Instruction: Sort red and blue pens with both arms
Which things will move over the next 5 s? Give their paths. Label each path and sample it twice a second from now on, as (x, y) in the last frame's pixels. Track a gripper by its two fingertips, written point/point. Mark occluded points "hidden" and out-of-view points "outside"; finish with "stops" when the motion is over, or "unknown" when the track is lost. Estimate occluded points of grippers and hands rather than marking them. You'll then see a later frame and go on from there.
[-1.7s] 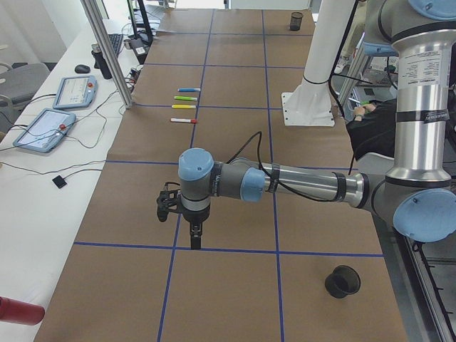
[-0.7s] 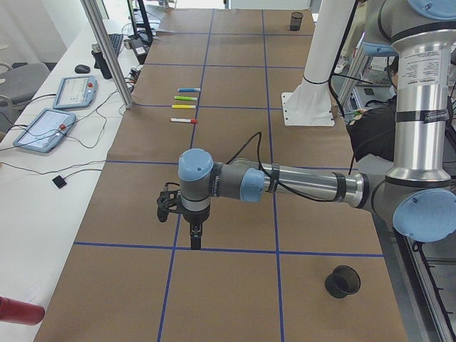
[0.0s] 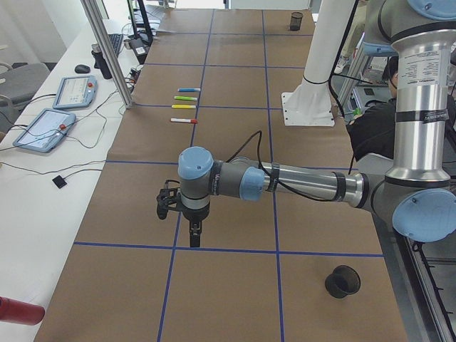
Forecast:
robot's left gripper: (195, 244)/(197, 219) (186, 220)/(190, 197) (171, 184)/(179, 164) (173, 145)/(180, 128) (181, 126)/(187, 112) (185, 121)/(189, 108) (185, 120)/(189, 108) (184, 124)/(188, 113) (188, 126)/(191, 115) (189, 125)/(191, 118) (189, 125)/(191, 120)
robot's right gripper: (225, 6)/(227, 0) (219, 6)/(220, 1) (211, 11)/(211, 6) (209, 19)/(208, 13) (202, 27)/(202, 21) (198, 31)/(199, 26) (197, 41)/(198, 35) (197, 48)/(199, 42) (198, 51)/(199, 44) stops

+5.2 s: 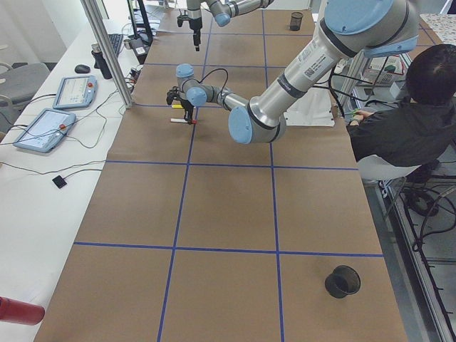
white marker with red cap: (183, 120) (178, 117) (174, 118) (171, 123) (168, 127) (167, 128) stops
robot's left gripper: (189, 125)/(191, 121) (187, 122)/(188, 119) (177, 116)/(178, 114) (172, 121)/(172, 118) (176, 129)/(176, 127) stops
robot's right gripper: (198, 52)/(199, 45) (198, 52)/(199, 45) (196, 57)/(198, 50) (193, 72)/(195, 64) (191, 82)/(193, 73) (193, 89)/(195, 80) (193, 92)/(195, 85) (194, 92)/(194, 86) stops

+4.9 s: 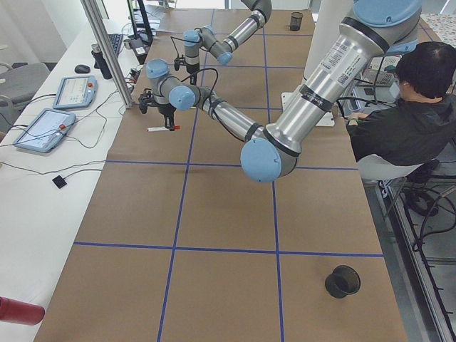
white marker with red cap: (164, 128) (164, 128) (164, 128) (164, 128) (164, 127) (164, 127) (164, 131) (165, 137) (166, 143) (172, 169) (183, 209)
blue marker: hidden hidden hidden hidden hidden hidden hidden hidden (197, 44) (205, 36) (219, 23)
robot's left gripper: (172, 131)/(172, 128) (173, 130)/(173, 128) (173, 130)/(173, 128) (173, 130)/(173, 127) (172, 130)/(173, 127) (173, 130)/(173, 127) (173, 129)/(174, 126) (177, 131)/(177, 128) (177, 143)/(177, 140) (175, 172)/(177, 169) (184, 211)/(186, 208)
robot's right gripper: (194, 91)/(194, 88) (194, 91)/(194, 88) (194, 91)/(194, 88) (194, 92)/(195, 89) (195, 92)/(195, 89) (195, 92)/(196, 89) (194, 90)/(194, 88) (194, 75)/(194, 73) (202, 52)/(201, 51) (211, 33)/(211, 31) (227, 22)/(226, 21)

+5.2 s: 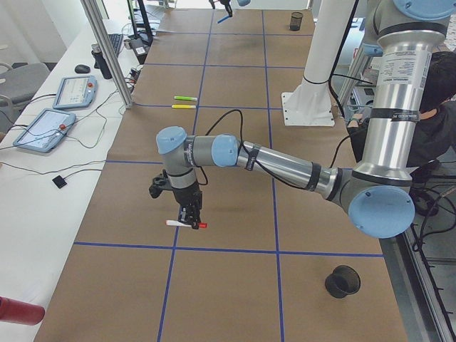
white marker with red cap: (187, 224) (223, 237) (260, 249) (296, 257) (328, 251) (344, 256) (356, 262) hidden hidden hidden (343, 278)
robot's left gripper: (195, 227)/(197, 223) (243, 261)/(243, 257) (282, 273)/(280, 268) (306, 249)/(303, 245) (334, 241)/(330, 238) (355, 247)/(350, 244) (363, 253)/(357, 251) (364, 257)/(358, 254) (364, 260)/(355, 255) (354, 266)/(328, 249) (308, 248)/(289, 224)
robot's right gripper: (231, 19)/(230, 18) (241, 6)/(240, 5) outside outside stops

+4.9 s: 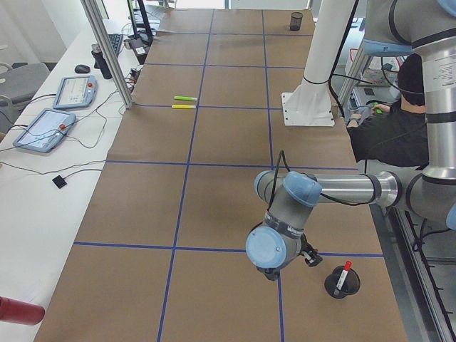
blue marker: hidden hidden hidden (280, 2) (289, 3) (298, 3) (301, 3) (303, 5) (300, 11) (297, 17) (295, 21)
robot's left gripper: (317, 253)/(296, 230) (269, 232)/(257, 205) (236, 216)/(229, 190) (230, 205)/(224, 179) (229, 201)/(224, 176) (229, 201)/(224, 176) (230, 201)/(225, 176) (231, 200)/(226, 174) (231, 200)/(226, 175) (229, 197)/(224, 172) (221, 201)/(218, 176)
robot's right gripper: outside outside (275, 0)/outside (289, 3)/(289, 2) (299, 3)/(299, 2) (304, 3)/(305, 2) (307, 3)/(308, 2) (307, 3)/(308, 2) (303, 4)/(306, 2) (290, 5)/(294, 0) (268, 2)/outside

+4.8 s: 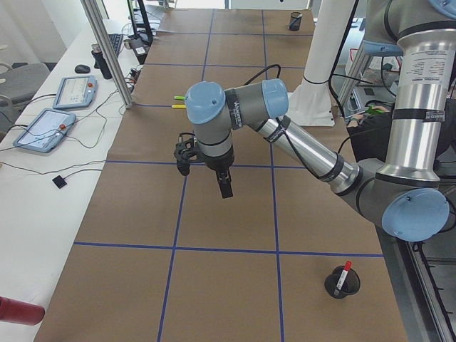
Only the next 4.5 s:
robot's left gripper: (227, 197)/(222, 172) (213, 203)/(211, 178) (195, 225)/(197, 199) (186, 238)/(187, 211) (185, 233)/(186, 207) (188, 238)/(188, 212) (190, 252)/(189, 226) stops
robot's right gripper: (279, 5)/outside outside outside outside (232, 3)/outside (229, 4)/outside stops

